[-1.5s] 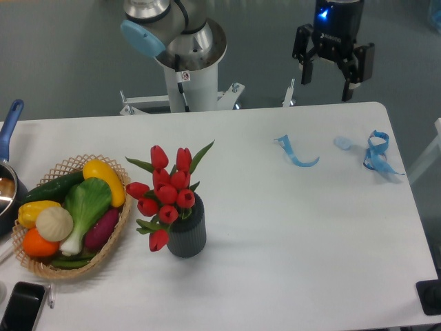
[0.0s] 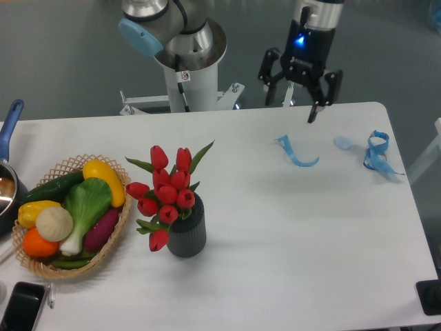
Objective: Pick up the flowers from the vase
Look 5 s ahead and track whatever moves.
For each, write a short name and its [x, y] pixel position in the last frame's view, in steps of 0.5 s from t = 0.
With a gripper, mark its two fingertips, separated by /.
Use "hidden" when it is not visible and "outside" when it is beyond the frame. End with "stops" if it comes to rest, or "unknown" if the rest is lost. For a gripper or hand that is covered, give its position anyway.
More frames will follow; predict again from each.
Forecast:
red tulip bouquet: [168, 194] [168, 194] [168, 194] [168, 194] [168, 194] [167, 195] [165, 196] [163, 197] [165, 197] [175, 184] [192, 169]
gripper: [312, 119]/[272, 103] [271, 144]/[234, 124] [246, 174]/[211, 150] [230, 188]/[198, 163] [215, 205]/[185, 178] [199, 209]/[169, 181] [191, 221]/[162, 191] [186, 221]/[162, 196] [179, 215]/[166, 201] [187, 205]/[170, 191] [198, 192]/[179, 178]

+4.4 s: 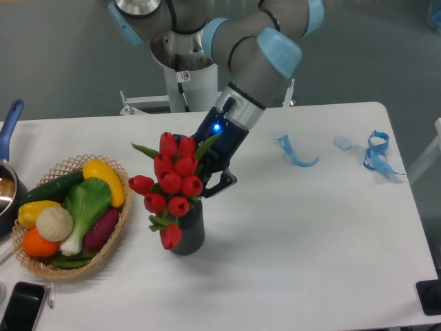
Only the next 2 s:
red tulip bouquet: [174, 186] [190, 171] [210, 157] [242, 148] [279, 143]
gripper: [185, 207]/[169, 193] [197, 193]/[178, 180] [211, 184]/[189, 169] [221, 173]/[198, 158] [268, 175]/[243, 161]

